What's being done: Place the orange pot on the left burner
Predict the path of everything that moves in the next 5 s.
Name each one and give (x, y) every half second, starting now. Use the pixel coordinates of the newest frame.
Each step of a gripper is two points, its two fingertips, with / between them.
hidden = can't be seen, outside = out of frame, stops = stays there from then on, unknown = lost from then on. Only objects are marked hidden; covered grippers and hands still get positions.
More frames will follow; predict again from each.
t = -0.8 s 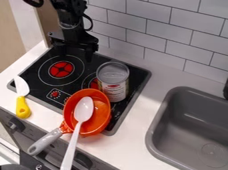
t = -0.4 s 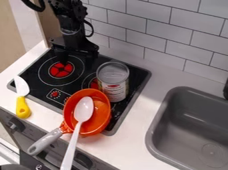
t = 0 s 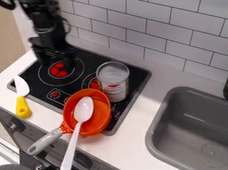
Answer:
orange pot with gray handle: (81, 117) (81, 117) (81, 117) (81, 117) (81, 117) (81, 117) (83, 118) (80, 113) (71, 101) (59, 84) (56, 69)
white plastic spoon: (77, 130) (77, 130) (77, 130) (77, 130) (77, 130) (78, 131) (81, 132) (79, 125) (70, 111) (60, 91) (59, 75)
black robot gripper: (45, 66)/(70, 71) (39, 82)/(59, 94) (36, 102)/(52, 118) (39, 121)/(55, 139) (41, 132)/(57, 151) (47, 140)/(63, 158) (50, 142)/(61, 154) (47, 136)/(55, 145) (38, 123)/(46, 131) (29, 103)/(38, 111) (31, 90)/(40, 94)

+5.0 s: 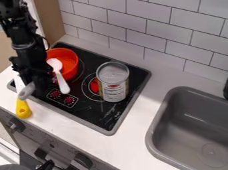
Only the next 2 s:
orange pot with gray handle: (56, 69) (66, 63) (71, 60) (72, 59) (72, 59)
white plastic spoon: (59, 75) (72, 68) (78, 63) (80, 61) (80, 61)
black robot gripper: (31, 90)/(40, 94) (43, 83)/(57, 87) (48, 78)/(72, 83) (45, 72)/(72, 77) (37, 64)/(63, 70)

